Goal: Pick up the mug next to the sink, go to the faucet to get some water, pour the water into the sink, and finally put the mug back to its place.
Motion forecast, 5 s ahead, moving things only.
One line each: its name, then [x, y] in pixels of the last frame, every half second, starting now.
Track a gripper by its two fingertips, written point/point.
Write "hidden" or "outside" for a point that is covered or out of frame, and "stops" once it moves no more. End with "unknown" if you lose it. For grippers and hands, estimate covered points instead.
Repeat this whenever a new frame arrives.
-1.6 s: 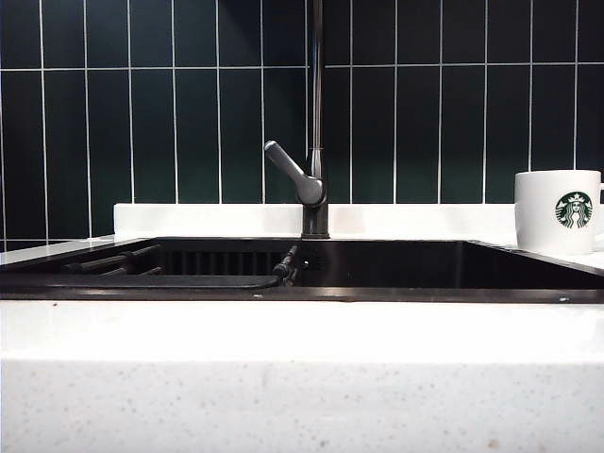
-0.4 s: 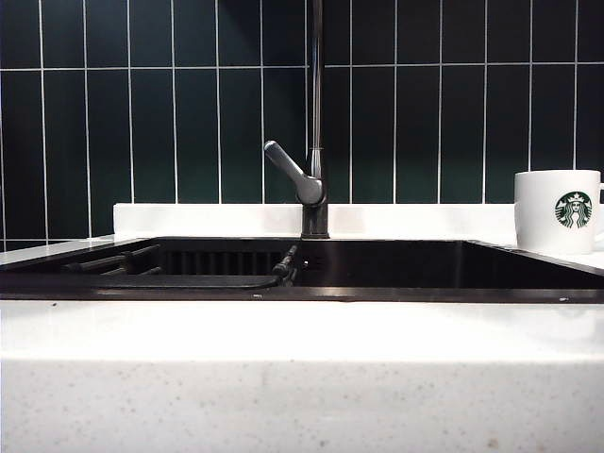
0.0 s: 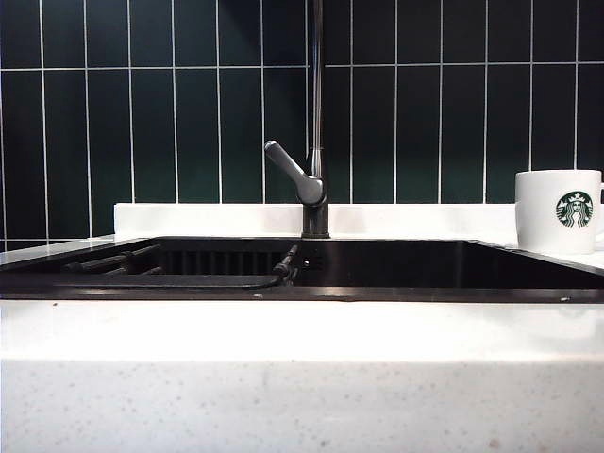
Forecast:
robot's left gripper: outside [83, 94]/[100, 89] [132, 128]/[148, 131] [147, 127]/[162, 129] [149, 122]/[164, 125] [155, 157]/[169, 159] [156, 160]/[170, 162] [158, 160]/[173, 162] [161, 160]/[175, 162] [161, 160]/[175, 162] [166, 159]/[180, 160]
robot's right gripper: outside outside outside outside outside outside outside outside [594, 213]/outside outside outside

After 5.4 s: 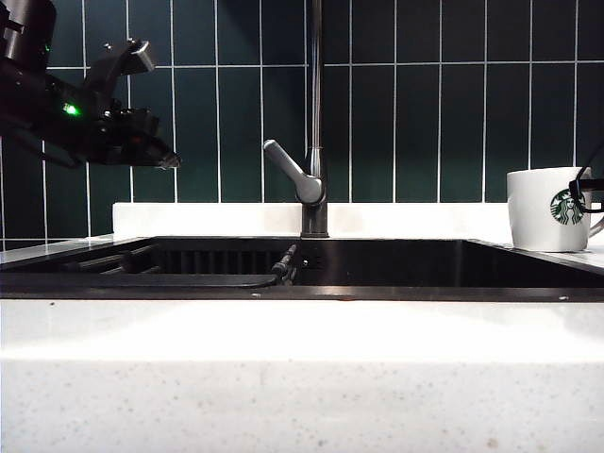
white Starbucks mug: [552, 209] [547, 206] [544, 188] [481, 162] [406, 117] [367, 77] [351, 64] [334, 51] [318, 40] stops
robot's left gripper: [169, 160]/[183, 161] [170, 160]/[184, 161] [174, 159]/[187, 160] [197, 161]/[209, 161] [228, 142]/[237, 139] [244, 147]/[253, 142] [260, 143]/[269, 136] [265, 161]/[274, 156] [268, 149]/[277, 146] [275, 143]/[280, 138] [279, 142]/[282, 137]
robot's right gripper: outside [601, 195]/outside [600, 178]/[602, 177] [529, 155]/[532, 155] [445, 121]/[447, 122] [399, 83]/[401, 84] [374, 72]/[376, 73] [365, 69]/[367, 70] [355, 65]/[357, 67] stops

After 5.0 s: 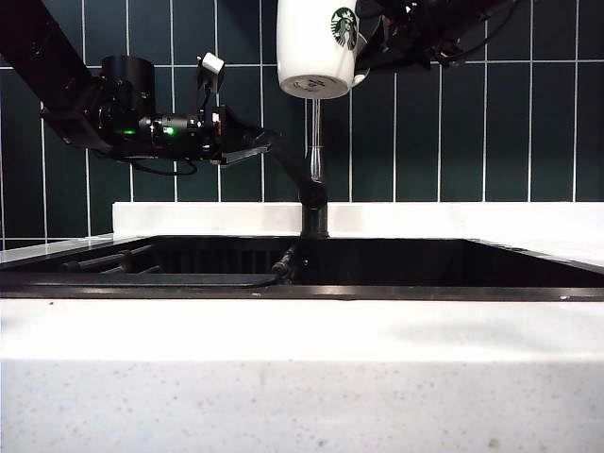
white Starbucks mug: [318, 44] [319, 48] [319, 51] [320, 57] [350, 104] [404, 154] [439, 167] [429, 151] [419, 143] [457, 142] [500, 133]
robot's left gripper: [279, 142]/[282, 137] [278, 145]/[284, 141] [275, 150]/[283, 146] [268, 157]/[279, 154] [267, 97]/[276, 89] [247, 58]/[256, 46] [240, 87]/[251, 77] [240, 103]/[250, 92] [246, 107]/[257, 94] [235, 85]/[251, 73] [246, 2]/outside
robot's right gripper: [354, 66]/[356, 67] [354, 68]/[356, 69] [355, 70]/[357, 71] [356, 78]/[358, 79] [371, 90]/[373, 91] [416, 124]/[417, 122] [424, 128]/[424, 126] [394, 101]/[394, 99] [386, 94]/[385, 91] [478, 99]/[480, 97] [548, 121]/[551, 121]

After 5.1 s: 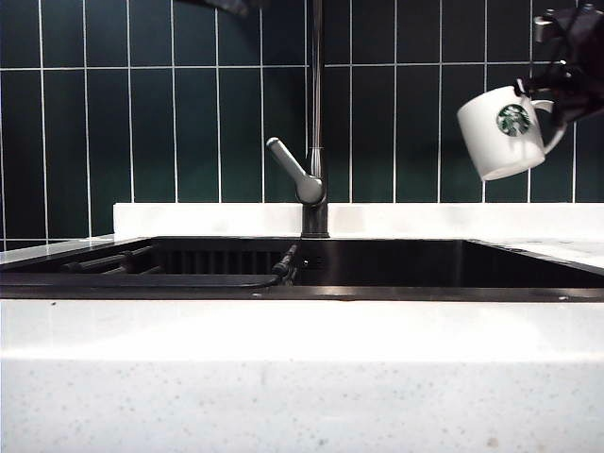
white Starbucks mug: [504, 132] [517, 174] [550, 190] [552, 197] [561, 208] stops
robot's left gripper: [246, 5]/outside [214, 21]/[232, 17] [161, 20]/[177, 18] [102, 13]/[119, 12] outside outside [72, 8]/[78, 8] outside outside [25, 31]/[29, 30] [31, 115]/[35, 114]
robot's right gripper: [551, 122]/[554, 122] [574, 161]/[577, 161] outside outside outside outside outside outside outside outside outside

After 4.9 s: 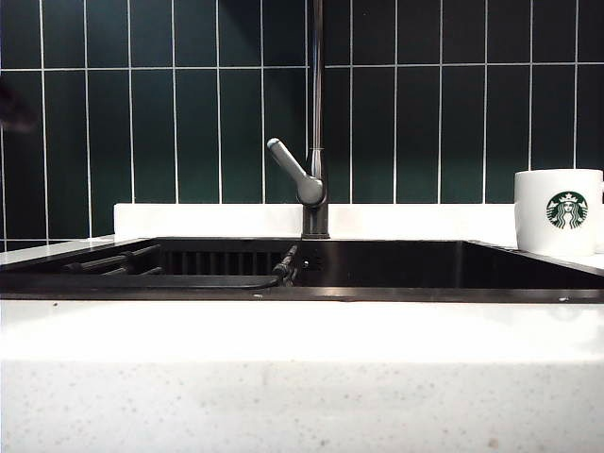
robot's left gripper: [31, 109]/[35, 108] [15, 102]/[19, 101] outside outside outside outside outside outside outside outside outside

